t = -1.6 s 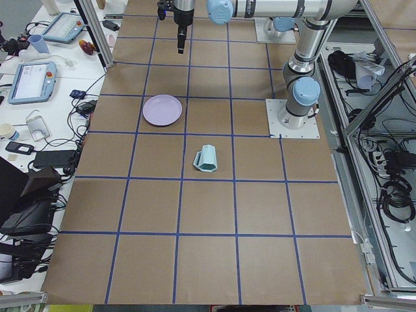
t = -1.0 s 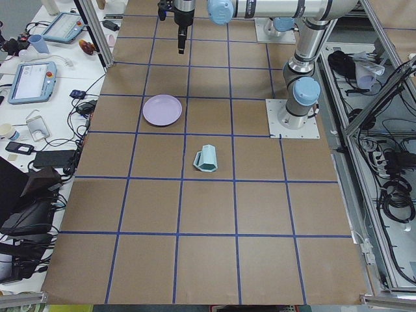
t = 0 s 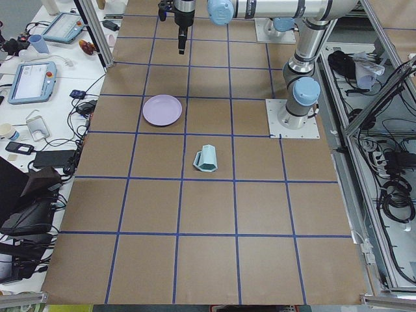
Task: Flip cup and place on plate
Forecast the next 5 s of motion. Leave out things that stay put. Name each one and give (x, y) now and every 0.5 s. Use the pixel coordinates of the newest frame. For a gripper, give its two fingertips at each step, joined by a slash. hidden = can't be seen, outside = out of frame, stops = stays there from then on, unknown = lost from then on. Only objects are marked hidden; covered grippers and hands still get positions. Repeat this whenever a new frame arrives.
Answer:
robot's left gripper: (181, 55)/(183, 41) (181, 55)/(183, 42) (182, 63)/(182, 49) (184, 74)/(185, 58) (191, 88)/(192, 70) (199, 115)/(200, 95) (204, 137)/(204, 115) (203, 155)/(203, 133) (203, 169)/(202, 148) (206, 175)/(205, 155) (208, 176)/(207, 157)

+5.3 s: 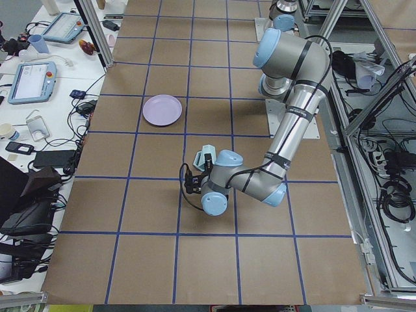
robot's left gripper: (209, 176)/(207, 157) (209, 171)/(208, 154) (207, 169)/(208, 153) (209, 166)/(209, 151) (209, 164)/(210, 150) (208, 161)/(210, 147) (207, 158)/(209, 145) (207, 157)/(209, 146) (207, 151)/(207, 150) stops

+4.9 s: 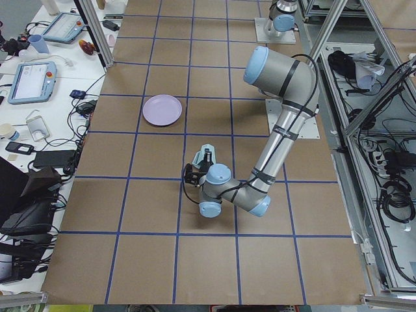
light teal faceted cup: (205, 158) (204, 157) (203, 156) (201, 153) (194, 142) (187, 126) (180, 110) (173, 96) (167, 94) (161, 91) (159, 96)
robot's left gripper: (207, 151)/(207, 149) (206, 150)/(206, 149) (206, 150)/(206, 149) (204, 146)/(204, 145) (199, 132)/(200, 131) (193, 116)/(193, 115) (185, 99)/(185, 98) (177, 88)/(177, 87) (170, 84)/(171, 83) (165, 85)/(166, 84) (163, 97)/(164, 96)

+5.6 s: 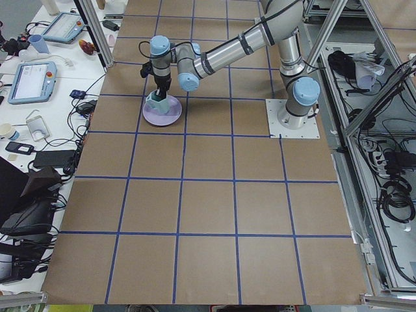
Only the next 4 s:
robot's left gripper: (164, 100)/(165, 99) (166, 101)/(167, 100) (167, 102)/(168, 101) (168, 103)/(169, 102) (165, 106)/(172, 98) (163, 95)/(172, 84) (169, 71)/(176, 59) (183, 50)/(188, 37) (194, 46)/(198, 32)

